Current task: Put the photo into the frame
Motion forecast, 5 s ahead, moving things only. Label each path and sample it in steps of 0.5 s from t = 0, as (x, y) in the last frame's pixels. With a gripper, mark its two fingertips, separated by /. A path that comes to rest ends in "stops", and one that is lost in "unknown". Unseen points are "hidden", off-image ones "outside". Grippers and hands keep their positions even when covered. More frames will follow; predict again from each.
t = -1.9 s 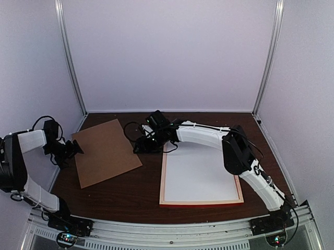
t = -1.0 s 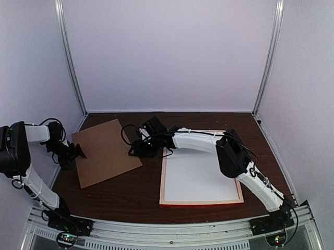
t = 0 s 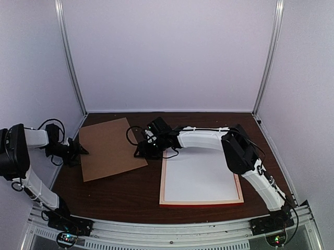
brown backing board: (110, 149) (115, 144) (115, 140) (115, 139) (115, 137) (111, 126) (104, 126) (107, 142) (110, 151) (118, 166) (123, 176)
robot's left gripper: (82, 162)/(89, 153) (86, 151)/(89, 144) (90, 146)/(92, 141) (94, 146)/(94, 145) (92, 143)/(93, 143) (89, 132)/(89, 131) (82, 126)/(82, 126) (83, 139)/(84, 139) (87, 144)/(89, 143) (97, 140)/(102, 138) (101, 143)/(111, 142)
robot's right gripper: (135, 156)/(145, 158) (140, 157)/(150, 158) (143, 158)/(151, 159) (145, 160)/(152, 160) (150, 156)/(159, 158) (167, 135)/(175, 137) (171, 140)/(181, 142) (173, 145)/(183, 146) (173, 147)/(182, 149) (170, 141)/(180, 144) (163, 140)/(173, 142)

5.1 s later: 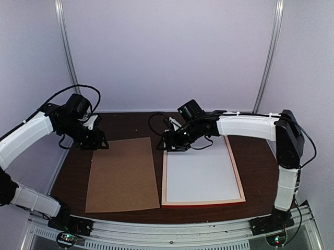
brown backing board: (123, 176) (123, 176) (123, 176) (124, 176) (124, 176) (125, 169) (124, 162) (128, 156) (139, 152) (151, 152) (156, 152)
red wooden picture frame with white photo: (200, 168) (200, 168) (205, 166) stops
robot's left gripper: (97, 148)/(108, 147) (83, 162)/(97, 158) (80, 167)/(94, 159) (84, 174)/(97, 166) (91, 172)/(101, 164) (93, 163)/(99, 156) (98, 145)/(101, 139) (114, 135)/(117, 129) (132, 132)/(137, 127) (146, 133)/(152, 129) (146, 134)/(152, 131)
robot's right gripper: (157, 149)/(167, 150) (143, 173)/(154, 171) (152, 173)/(163, 170) (149, 172)/(160, 170) (145, 173)/(156, 172) (149, 170)/(160, 170) (145, 171)/(156, 171) (143, 171)/(152, 173) (157, 147)/(167, 152) (157, 115)/(166, 123) (158, 114)/(166, 123)

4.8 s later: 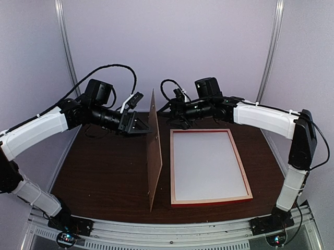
brown backing board: (154, 152) (160, 153) (166, 155) (168, 160) (183, 157) (207, 150) (214, 146) (217, 143) (223, 136) stops
robot's left gripper: (147, 133)/(152, 130) (145, 135)/(152, 133) (142, 135)/(149, 133) (139, 139)/(148, 138) (126, 141)/(142, 143) (121, 141)/(138, 145) (123, 146)/(141, 150) (135, 153)/(151, 155) (159, 163)/(174, 166) (165, 165)/(176, 168) (167, 164)/(175, 166)
robot's right gripper: (157, 114)/(166, 123) (160, 109)/(168, 118) (168, 122)/(175, 126) (178, 132)/(180, 133) (191, 135)/(191, 136) (228, 126)/(229, 126) (237, 131)/(237, 131) (237, 127)/(237, 128) (249, 121)/(249, 121) (251, 121)/(251, 121) (251, 123)/(251, 123)

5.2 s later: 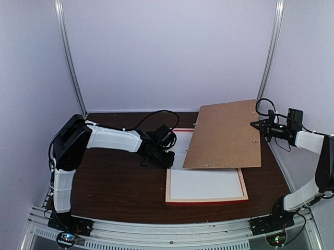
brown backing board: (225, 136) (225, 136) (219, 141) (209, 147) (199, 151) (188, 154) (181, 156) (181, 157) stops
red wooden picture frame with white photo: (204, 166) (192, 165) (178, 167) (178, 169) stops
robot's left gripper: (165, 163)/(172, 165) (155, 160)/(160, 161) (140, 162)/(144, 162) (139, 171)/(145, 170) (133, 164)/(145, 163) (119, 154)/(133, 154) (136, 145)/(149, 148) (143, 147)/(156, 151) (145, 146)/(158, 150) (144, 144)/(157, 148) (136, 150)/(150, 153)
robot's right gripper: (251, 123)/(251, 124) (251, 124)/(251, 124) (243, 126)/(243, 126) (231, 130)/(231, 130) (220, 132)/(220, 132) (207, 135)/(207, 135) (203, 137)/(203, 138) (203, 138)/(203, 138) stops

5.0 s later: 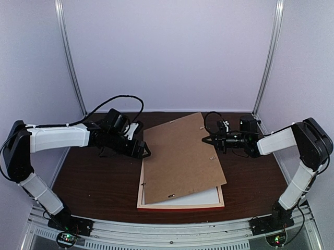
robot's left gripper: (135, 151)/(150, 154) (133, 156)/(148, 158) (135, 158)/(150, 160) (135, 158)/(150, 160) (135, 158)/(150, 160) (135, 160)/(150, 162) (135, 160)/(150, 161) (130, 154)/(146, 154) (119, 150)/(136, 149) stops
robot's right gripper: (202, 140)/(202, 141) (204, 146)/(204, 146) (206, 147)/(206, 148) (206, 145)/(206, 145) (205, 146)/(205, 146) (206, 147)/(206, 147) (205, 144)/(205, 144) (207, 139)/(207, 140) (201, 142)/(201, 142) stops

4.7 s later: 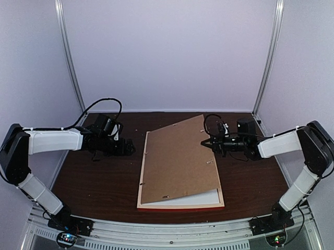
brown backing board: (178, 160) (179, 161) (179, 161) (180, 161) (180, 162) (180, 163) (179, 164) (178, 166) stops
robot's left gripper: (118, 151)/(135, 150) (119, 152)/(136, 150) (119, 152)/(136, 151) (119, 152)/(136, 151) (119, 152)/(136, 151) (119, 152)/(136, 151) (120, 153)/(136, 152) (122, 157)/(138, 155) (130, 153)/(146, 154) (137, 149)/(152, 152) (145, 150)/(158, 156)
robot's right gripper: (201, 144)/(201, 144) (202, 145)/(202, 145) (202, 145)/(202, 146) (203, 146)/(203, 146) (203, 146)/(203, 146) (204, 147)/(204, 147) (202, 148)/(203, 149) (201, 152)/(204, 156) (200, 152)/(204, 157) (200, 155)/(205, 160) (199, 155)/(205, 160)

